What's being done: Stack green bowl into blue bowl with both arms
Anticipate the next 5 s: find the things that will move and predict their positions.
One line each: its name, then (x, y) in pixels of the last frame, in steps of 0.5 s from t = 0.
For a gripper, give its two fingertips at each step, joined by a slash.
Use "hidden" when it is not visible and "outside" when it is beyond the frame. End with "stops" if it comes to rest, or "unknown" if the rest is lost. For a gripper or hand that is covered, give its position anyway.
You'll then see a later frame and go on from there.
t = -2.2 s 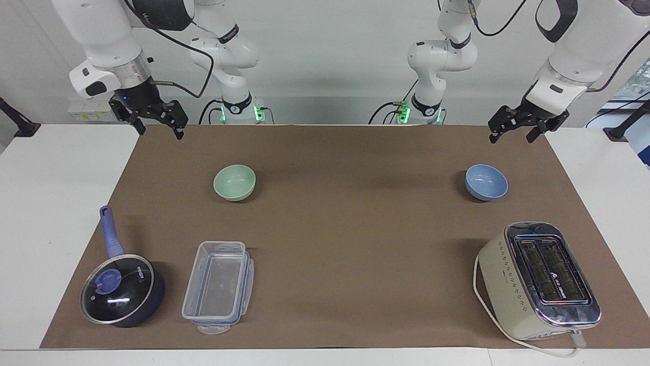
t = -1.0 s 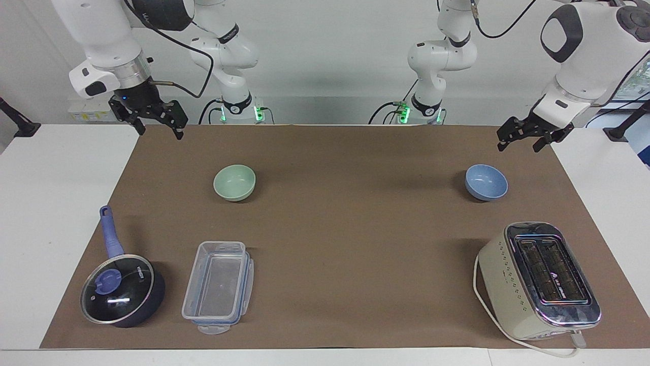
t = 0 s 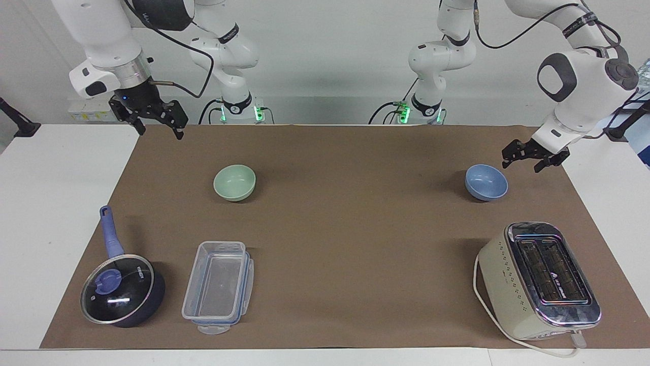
blue bowl: (486, 183) (486, 183) (486, 183) (484, 181) (481, 178) (488, 173) (493, 166) (470, 166) (424, 169) (373, 171) (352, 173)
robot's left gripper: (508, 166)/(538, 170) (503, 173)/(530, 176) (493, 178)/(519, 181) (492, 183)/(505, 184) (496, 183)/(499, 183) (505, 179)/(506, 180) (515, 168)/(517, 168) (494, 169)/(496, 169) (443, 174)/(445, 174) (390, 176)/(392, 176) (363, 178)/(366, 178)

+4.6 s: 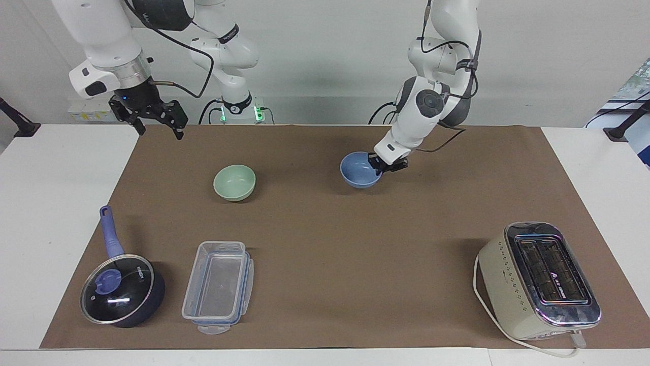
blue bowl: (361, 170) (349, 175) stops
robot's left gripper: (377, 175)/(379, 175) (361, 179)/(368, 180) (374, 185)/(399, 186) (430, 191)/(457, 191) (480, 186)/(507, 186) (508, 169)/(541, 167) (511, 150)/(545, 149) stops
robot's right gripper: (144, 132)/(179, 136) (144, 132)/(179, 136) (144, 132)/(179, 136) (144, 132)/(179, 136) (144, 132)/(179, 136) (146, 133)/(181, 138) (159, 154)/(191, 157) (178, 172)/(207, 172) (195, 182)/(222, 181) (202, 187)/(228, 184) (211, 188)/(223, 186)

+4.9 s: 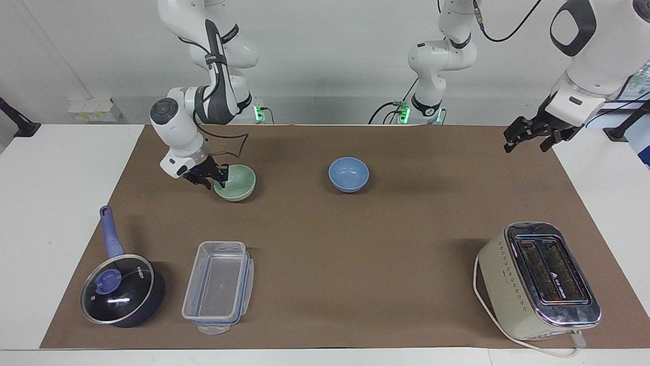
green bowl: (235, 183) (237, 182) (267, 167) (311, 156) (338, 161) (346, 165) (350, 167) stops
robot's right gripper: (209, 188)/(224, 186) (217, 185)/(218, 185) (246, 172)/(247, 172) (290, 160)/(291, 160) (322, 162)/(323, 162) (327, 168)/(328, 168) (329, 169)/(330, 169) (331, 170)/(332, 170) (330, 170)/(332, 170) (328, 171)/(335, 170) (303, 167)/(324, 165)

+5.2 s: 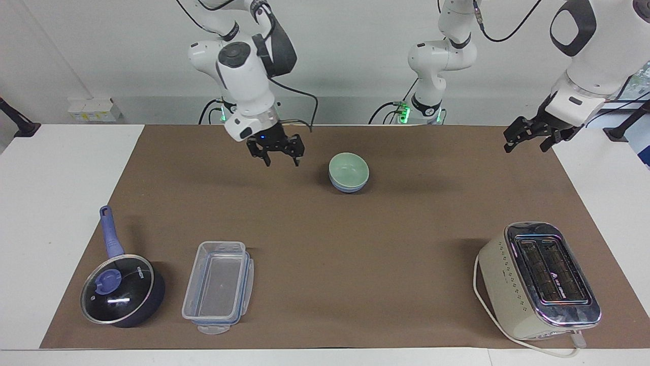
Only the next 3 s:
robot's right gripper: (270, 164)/(297, 164) (184, 163)/(213, 167) (146, 130)/(179, 137) (141, 133)/(176, 141) (145, 132)/(180, 139) (149, 129)/(183, 136) (150, 128)/(184, 135)

